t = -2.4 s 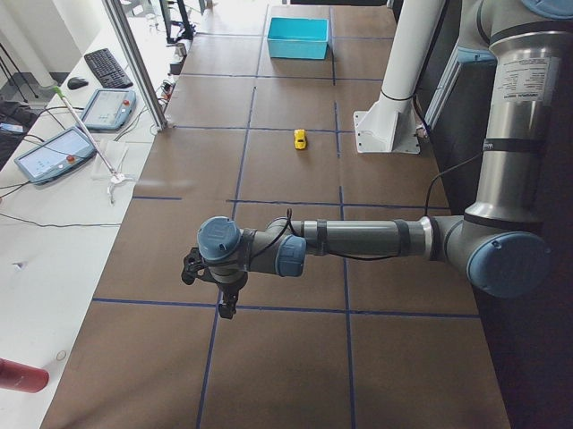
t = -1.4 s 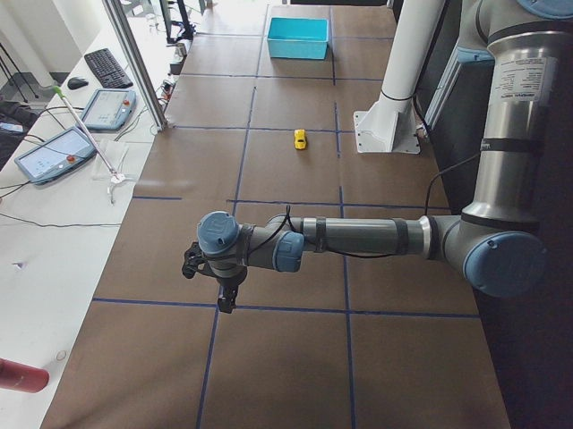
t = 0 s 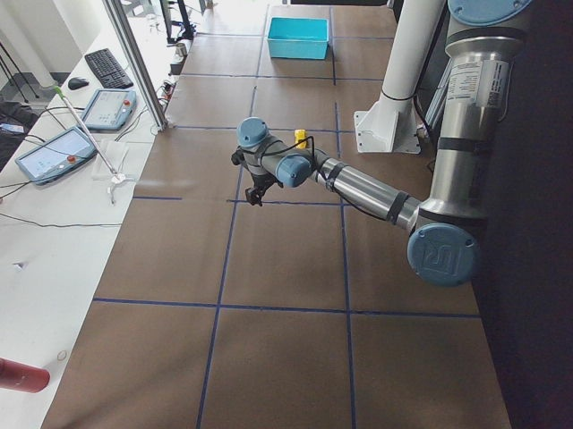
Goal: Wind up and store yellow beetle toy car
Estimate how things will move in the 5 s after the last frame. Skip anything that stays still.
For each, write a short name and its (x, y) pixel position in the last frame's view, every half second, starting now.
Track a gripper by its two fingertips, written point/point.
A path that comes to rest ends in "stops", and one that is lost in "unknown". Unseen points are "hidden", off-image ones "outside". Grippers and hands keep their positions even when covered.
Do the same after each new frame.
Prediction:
robot's left gripper: (265, 186)/(285, 171) (286, 139)/(308, 130) (294, 120)/(315, 114) (287, 107)/(307, 103) (286, 106)/(306, 106) (289, 113)/(309, 114) (289, 124)/(308, 125) (288, 128)/(307, 131) (291, 130)/(310, 132) (292, 132)/(310, 134) (294, 134)/(305, 135)

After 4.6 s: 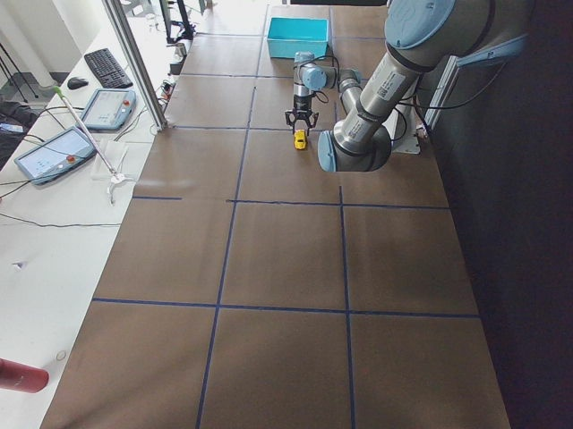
yellow beetle toy car: (300, 139) (295, 135) (290, 132) (288, 129) (286, 126) (283, 123) (283, 123) (282, 126) (281, 128) (280, 130) (280, 133)
robot's left gripper: (292, 133)/(310, 134) (294, 134)/(304, 135) (283, 126)/(294, 128) (276, 117)/(286, 119) (277, 116)/(287, 118) (277, 116)/(288, 117) (278, 117)/(288, 118) (277, 119)/(288, 120) (275, 121)/(286, 122) (275, 124)/(286, 125) (275, 126)/(286, 127)

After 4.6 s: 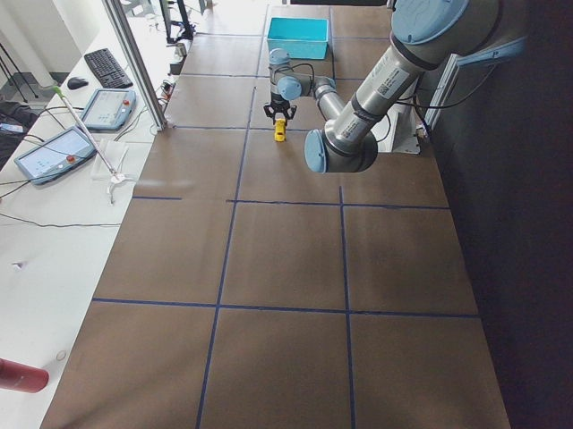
yellow beetle toy car: (280, 131) (280, 133) (280, 136) (279, 139) (280, 143) (280, 146) (280, 149) (280, 150) (281, 149) hidden (289, 75)
robot's left gripper: (275, 124)/(286, 125) (275, 127)/(286, 128) (276, 131)/(286, 131) (275, 134)/(286, 135) (276, 137)/(286, 138) (276, 141)/(286, 142) (274, 145)/(285, 145) (275, 146)/(286, 147) (273, 145)/(290, 145) stops

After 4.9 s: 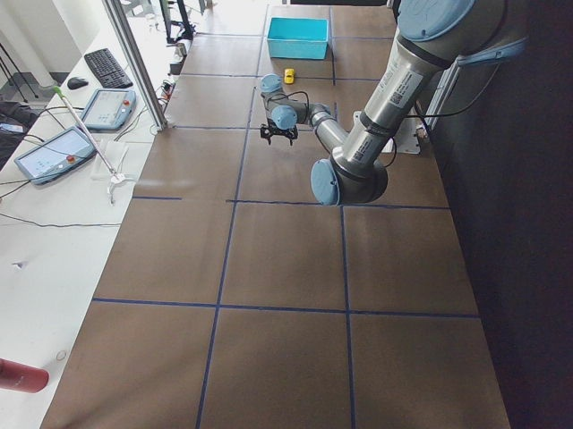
yellow beetle toy car: (289, 76) (289, 71) (289, 67) stops
robot's left gripper: (271, 144)/(290, 145) (264, 148)/(285, 148) (243, 150)/(265, 149) (232, 165)/(255, 162) (232, 190)/(255, 183) (221, 222)/(245, 212) (222, 275)/(245, 257) (234, 312)/(251, 285) (239, 334)/(248, 300) (242, 334)/(244, 299) (240, 334)/(243, 299)
robot's right gripper: outside outside outside outside outside outside (287, 6)/outside (282, 16)/(271, 10) (284, 37)/(269, 33) (292, 56)/(276, 53) (300, 60)/(283, 59)

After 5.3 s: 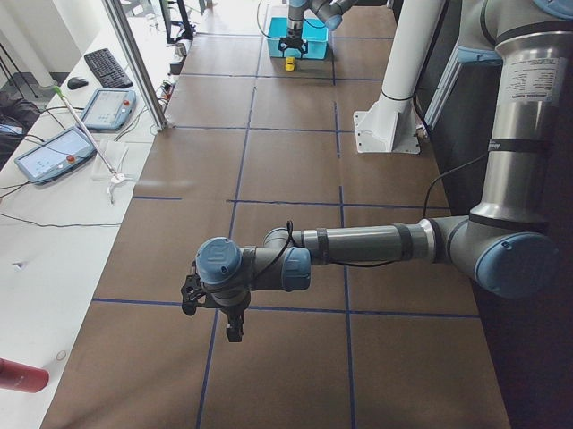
yellow beetle toy car: (289, 63) (289, 63) (289, 63) (290, 63) (291, 58) (292, 50) (295, 40) (298, 30) (298, 32) (298, 35) (298, 39)
robot's right gripper: (301, 61)/(284, 59) (301, 62)/(284, 60) (301, 63)/(285, 62) (298, 65)/(286, 65) (295, 64)/(287, 63) (297, 50)/(289, 50) (303, 33)/(294, 32) (301, 33)/(293, 32) (300, 39)/(292, 38) (301, 42)/(294, 42) (303, 43)/(293, 42)

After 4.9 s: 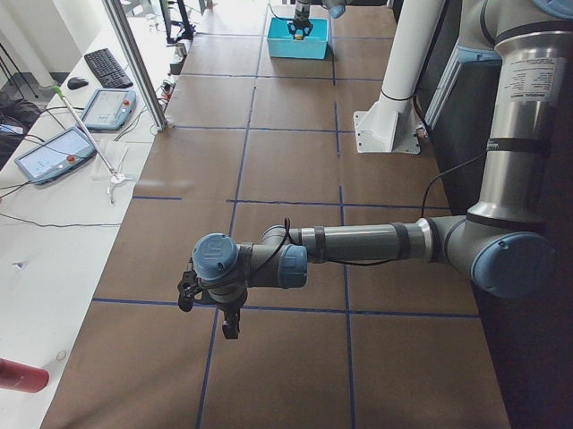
robot's right gripper: (302, 43)/(294, 42) (306, 41)/(291, 39) (305, 22)/(290, 19) (308, 2)/outside outside outside outside outside outside stops

